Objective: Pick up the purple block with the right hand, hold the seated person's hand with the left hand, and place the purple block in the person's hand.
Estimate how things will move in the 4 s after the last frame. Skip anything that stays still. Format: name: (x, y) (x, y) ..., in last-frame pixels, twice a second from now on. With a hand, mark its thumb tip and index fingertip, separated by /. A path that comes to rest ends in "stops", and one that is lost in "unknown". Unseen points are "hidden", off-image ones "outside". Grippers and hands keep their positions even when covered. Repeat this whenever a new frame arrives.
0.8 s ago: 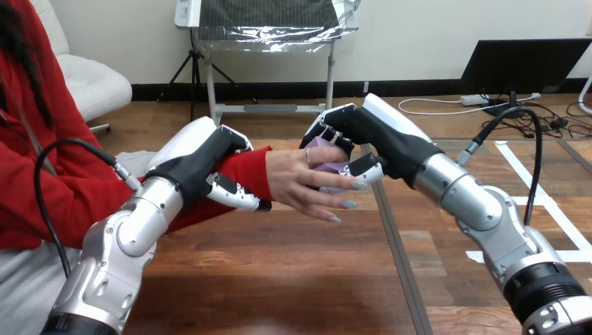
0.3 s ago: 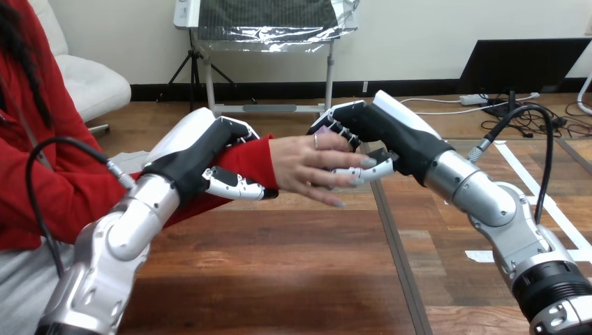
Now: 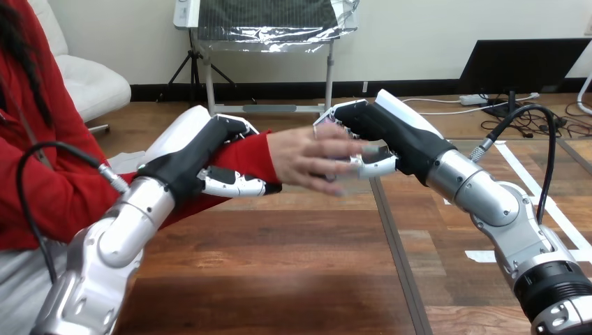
purple block: (332, 146) (336, 145) (333, 152) (327, 150) (318, 165) (305, 208) (260, 243) (235, 253) (218, 244)
left robot hand: (280, 188)/(260, 139) (282, 180)/(264, 128) (301, 184)/(283, 124) (307, 205)/(292, 132) (294, 214)/(282, 146) (280, 208)/(281, 158) (260, 235)/(267, 189) (235, 263)/(252, 211) (200, 278)/(232, 227)
right robot hand: (327, 174)/(310, 135) (312, 154)/(312, 130) (323, 150)/(320, 132) (333, 154)/(323, 142) (337, 161)/(322, 156) (339, 162)/(315, 167) (370, 188)/(336, 187) (389, 213)/(347, 199) (404, 247)/(351, 221)
person's hand: (319, 134)/(349, 135) (314, 122)/(342, 114) (313, 128)/(352, 113) (305, 137)/(339, 133) (292, 163)/(334, 162) (279, 213)/(323, 222) (236, 239)/(273, 257) (214, 250)/(248, 263) (197, 245)/(233, 254)

